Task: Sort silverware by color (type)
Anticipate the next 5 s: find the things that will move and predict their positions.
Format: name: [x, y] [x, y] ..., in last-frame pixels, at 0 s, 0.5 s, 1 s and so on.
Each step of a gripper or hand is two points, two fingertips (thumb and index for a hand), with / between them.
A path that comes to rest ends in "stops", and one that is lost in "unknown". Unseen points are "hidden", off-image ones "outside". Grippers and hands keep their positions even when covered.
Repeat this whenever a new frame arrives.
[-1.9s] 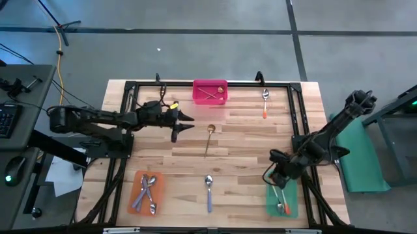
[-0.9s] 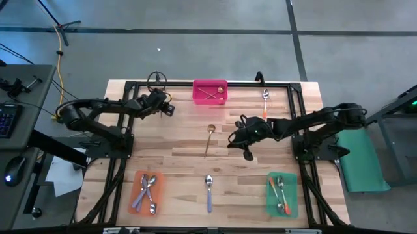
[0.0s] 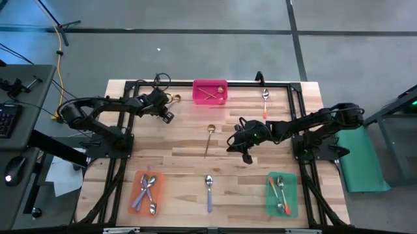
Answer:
gold spoon: [168, 105] [170, 117] [185, 120] [198, 107] [212, 93] [210, 95] [214, 98] stops
robot's left gripper: [165, 113]/[165, 114] [165, 121]/[165, 121] [179, 124]/[179, 125] [196, 102]/[196, 102] [206, 94]/[207, 94] [205, 93]/[206, 94] [206, 91]/[206, 92] [196, 103]/[196, 103] [187, 111]/[187, 111] [184, 114]/[184, 114] [184, 114]/[184, 114]
robot's right gripper: [227, 151]/[227, 151] [226, 151]/[226, 151] [224, 146]/[224, 146] [223, 144]/[223, 144] [223, 145]/[223, 145] [223, 145]/[223, 145] [223, 139]/[223, 139] [226, 128]/[227, 125] [246, 113]/[252, 110] [263, 102]/[271, 101] [264, 102]/[267, 102]

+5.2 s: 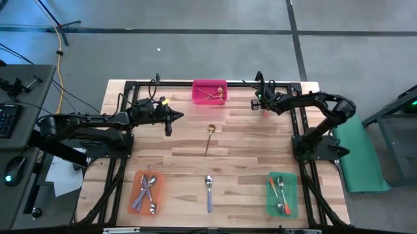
orange-handled spoon: [265, 103] [266, 113] [268, 136] [273, 166] [280, 195] stops
robot's left gripper: [184, 114]/[184, 114] [184, 116]/[184, 116] [184, 118]/[184, 118] [184, 118]/[184, 118] [184, 118]/[184, 118] [186, 132]/[186, 132] [185, 146]/[185, 146] [193, 164]/[193, 164] [205, 176]/[202, 179] [211, 186]/[206, 191] [205, 184]/[203, 186]
robot's right gripper: [264, 103]/[265, 103] [262, 112]/[262, 112] [263, 132]/[263, 132] [267, 166]/[267, 166] [278, 192]/[278, 192] [280, 189]/[284, 188] [249, 173]/[253, 168] [218, 148]/[219, 148] [220, 123]/[220, 123] stops

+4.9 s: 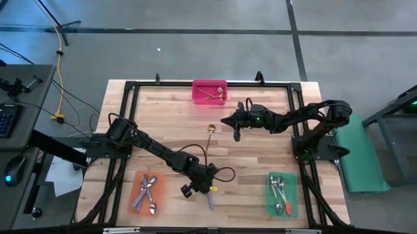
purple-handled spoon: [208, 192] hidden hidden [161, 186] [153, 188] [144, 190] [145, 192] [148, 194] stops
robot's left gripper: [207, 185]/[204, 188] [196, 181]/[196, 181] [179, 176]/[179, 176] [154, 192]/[154, 192] [149, 192]/[149, 192] [138, 191]/[138, 191] [141, 191]/[141, 192] [159, 178]/[159, 182] [182, 175]/[182, 175] [187, 155]/[187, 155] [186, 149]/[186, 149]
robot's right gripper: [221, 121]/[221, 121] [221, 121]/[221, 121] [221, 121]/[221, 121] [221, 122]/[221, 122] [221, 123]/[221, 123] [221, 123]/[221, 123] [221, 124]/[221, 124] [221, 122]/[221, 122] [221, 124]/[222, 121] [213, 126]/[216, 121] [209, 131]/[212, 128]

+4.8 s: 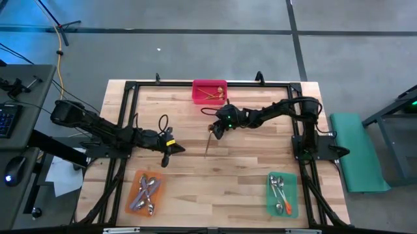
gold spoon: [209, 138] [209, 138] [200, 134] [194, 129] [195, 123] [200, 100] [208, 91] [211, 91] [213, 94] stops
robot's left gripper: [185, 151]/[185, 151] [186, 145]/[186, 145] [189, 136]/[189, 140] [197, 125]/[199, 131] [200, 121]/[200, 121] [205, 100]/[205, 100] [211, 94]/[211, 94] [213, 90]/[213, 90] [211, 88]/[212, 90] [215, 89]/[215, 89] [206, 108]/[206, 108]
robot's right gripper: [210, 130]/[213, 125] [211, 130]/[211, 130] [203, 121]/[203, 121] [199, 119]/[199, 119] [200, 116]/[200, 116] [226, 102]/[229, 100] [243, 99]/[243, 99] [244, 104]/[244, 104] [235, 106]/[235, 106] [230, 108]/[230, 108] [234, 116]/[234, 116]

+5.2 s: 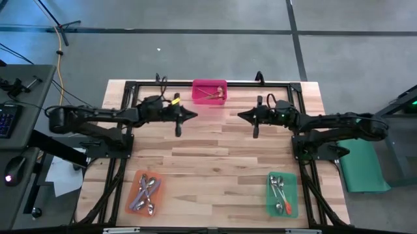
robot's left gripper: [199, 114]/[199, 114] [187, 126]/[187, 126] [178, 129]/[178, 129] [174, 133]/[174, 133] [167, 132]/[167, 132] [165, 129]/[165, 129] stops
robot's right gripper: [237, 114]/[237, 114] [243, 117]/[243, 117] [249, 120]/[249, 120] [256, 120]/[256, 120] [262, 121]/[262, 121] [263, 122]/[263, 122] [264, 117]/[264, 117] [265, 112]/[265, 112] [268, 108]/[268, 108] stops

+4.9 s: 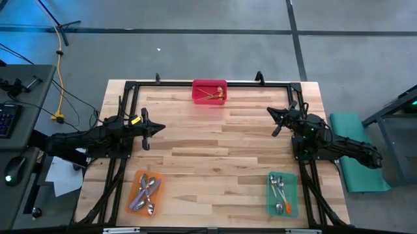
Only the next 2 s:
human hand: outside outside [18, 191]/[6, 172] [22, 185]/[13, 166] [23, 181]/[18, 162]

